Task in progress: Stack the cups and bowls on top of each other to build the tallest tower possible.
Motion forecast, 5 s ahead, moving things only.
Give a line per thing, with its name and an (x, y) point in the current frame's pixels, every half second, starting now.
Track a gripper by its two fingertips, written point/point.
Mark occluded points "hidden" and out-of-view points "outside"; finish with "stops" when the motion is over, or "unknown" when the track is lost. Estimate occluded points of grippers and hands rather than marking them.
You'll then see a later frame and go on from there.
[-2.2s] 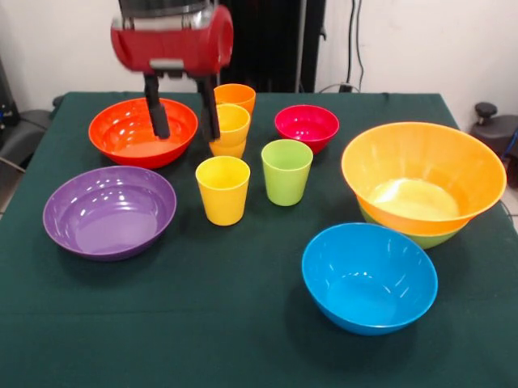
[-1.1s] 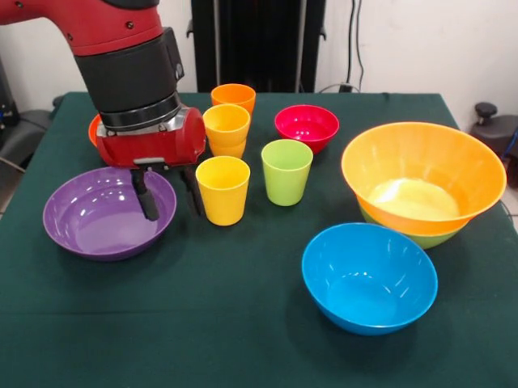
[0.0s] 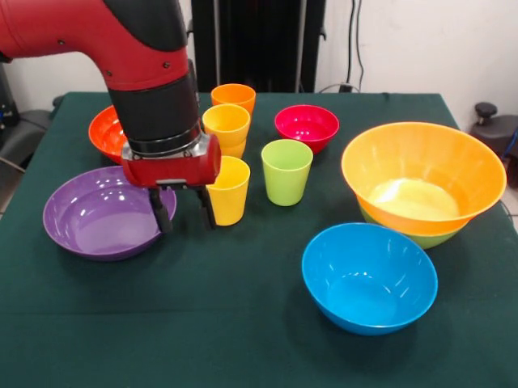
gripper: (213, 232)/(182, 234) (230, 234)/(198, 236) (225, 216)/(190, 218) (192, 201)/(156, 200) (173, 201)/(139, 198) (156, 204)/(124, 201) (159, 203)/(129, 200) (170, 190)/(141, 188) (177, 185)/(149, 183) (182, 191)/(154, 190) (197, 205)/(170, 204)

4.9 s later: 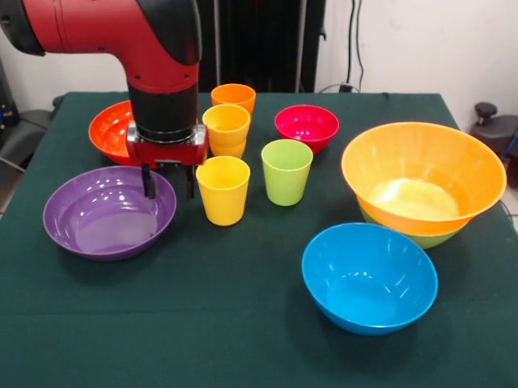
purple bowl: (109, 213) (112, 210) (116, 205) (111, 207) (104, 209) (92, 205) (78, 166) (97, 123) (161, 83) (222, 59) (281, 42)
yellow cup: (223, 190) (226, 187) (224, 186) (223, 186) (223, 184) (230, 183) stops
gripper: (191, 201)/(163, 200) (204, 216)/(177, 216) (192, 226)/(165, 225) (177, 226)/(168, 226) (171, 229)/(163, 228) (161, 225)/(154, 224) (134, 166)/(134, 166) (155, 119)/(155, 119) (217, 78)/(217, 78) (279, 47)/(279, 47) (350, 25)/(350, 25)

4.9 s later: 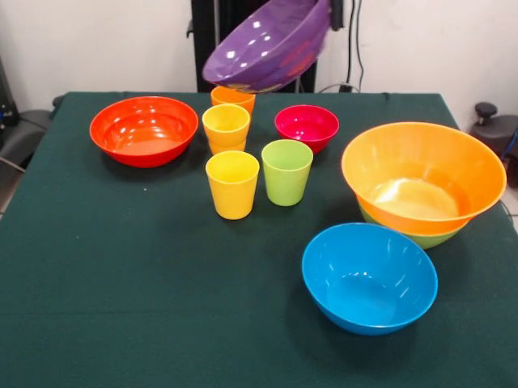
purple bowl: (270, 44) (325, 34) (328, 34) (329, 41) (343, 67) (338, 87) (336, 106) (328, 107) (321, 99) (342, 91) (378, 92)
gripper: (332, 30)/(332, 30) (391, 13)/(391, 13) (390, 19)/(390, 19) (390, 33)/(390, 33) (400, 62)/(400, 62) (392, 85)/(392, 85) (390, 102)/(390, 102) (380, 104)/(380, 104) (374, 97)/(374, 97) (404, 86)/(404, 86) (439, 86)/(439, 86)

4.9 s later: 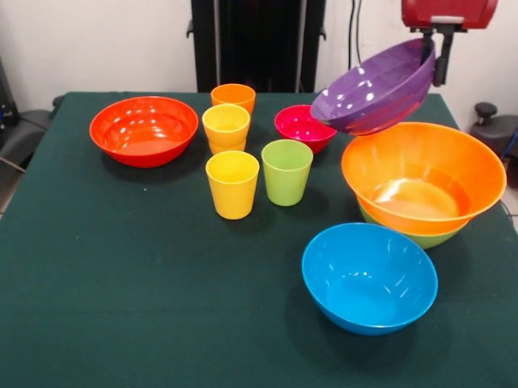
purple bowl: (376, 89) (382, 106) (367, 129) (362, 138) (375, 138) (394, 140) (405, 164) (401, 166) (403, 165) (410, 177) (408, 178)
large orange bowl: (422, 178) (420, 176) (406, 166) (395, 161) (399, 163) (404, 166) (408, 174) (398, 170) (402, 171) (408, 173) (408, 173)
green bowl: (414, 207) (412, 206) (405, 199) (398, 196) (400, 197) (402, 199) (404, 201) (397, 198) (398, 200) stops
gripper: (435, 85)/(435, 85) (442, 107)/(442, 107) (422, 136)/(422, 136) (417, 144)/(417, 144) (432, 143)/(432, 143) (454, 146)/(454, 146) (468, 151)/(436, 145) (462, 151)/(430, 143) (465, 148)/(433, 141) (494, 139)/(458, 133) (509, 128)/(471, 123)

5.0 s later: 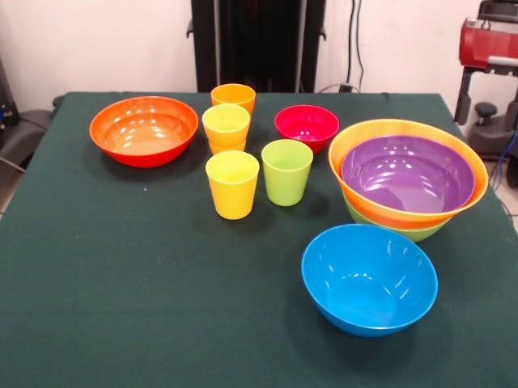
gripper: (507, 129)/(470, 124) (516, 120)/(478, 116) (483, 80)/(441, 76) (392, 33)/(351, 31) (306, 12)/(268, 9) (281, 18)/(243, 15) (282, 26)/(242, 23) (263, 43)/(222, 40) (270, 70)/(229, 67) (290, 74)/(248, 72) (283, 94)/(242, 92)

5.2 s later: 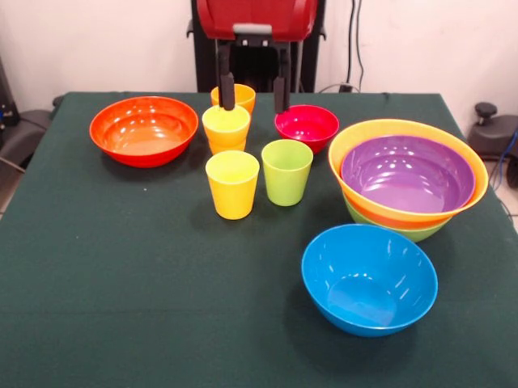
gripper: (277, 111)/(238, 109) (284, 133)/(246, 131) (288, 151)/(251, 150) (285, 160)/(249, 159) (286, 162)/(250, 161) (292, 163)/(255, 162) (292, 164)/(256, 164) (279, 168)/(244, 168) (266, 173)/(233, 174) (270, 170)/(238, 171) (285, 169)/(254, 170)

